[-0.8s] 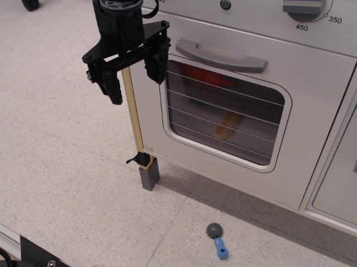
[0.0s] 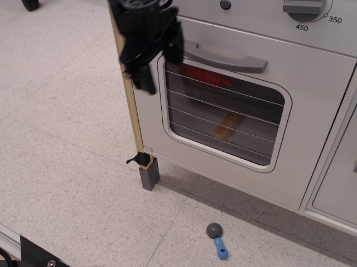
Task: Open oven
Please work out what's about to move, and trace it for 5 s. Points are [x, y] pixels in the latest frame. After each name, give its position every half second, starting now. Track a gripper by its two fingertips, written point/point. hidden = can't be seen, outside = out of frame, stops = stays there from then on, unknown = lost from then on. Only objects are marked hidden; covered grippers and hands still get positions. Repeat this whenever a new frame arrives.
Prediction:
white oven door with window and gray handle: [230, 108] [230, 108] [230, 108] [225, 116] [219, 123] [219, 123] [225, 117] [223, 118] [216, 126] [201, 137] [124, 148]
black two-finger gripper: [151, 93]/[177, 64] [179, 81]/[195, 47] [204, 90]/[218, 55] [193, 100]/[210, 64] [182, 108]/[202, 72] [177, 91]/[198, 55] [212, 56]/[230, 17] [228, 81]/[245, 46] [212, 97]/[233, 58] [175, 108]/[212, 73] [89, 105]/[136, 90]

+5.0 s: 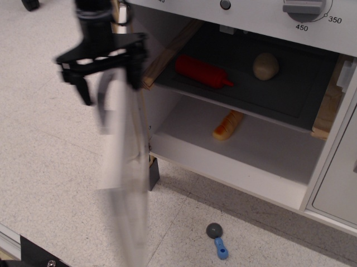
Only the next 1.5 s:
white oven door with window and gray handle: [124, 148] [84, 152] [81, 149] [81, 149]
black two-finger gripper: [89, 105]/[136, 90] [48, 89]/[98, 84] [45, 67]/[95, 57] [74, 65]/[126, 53]

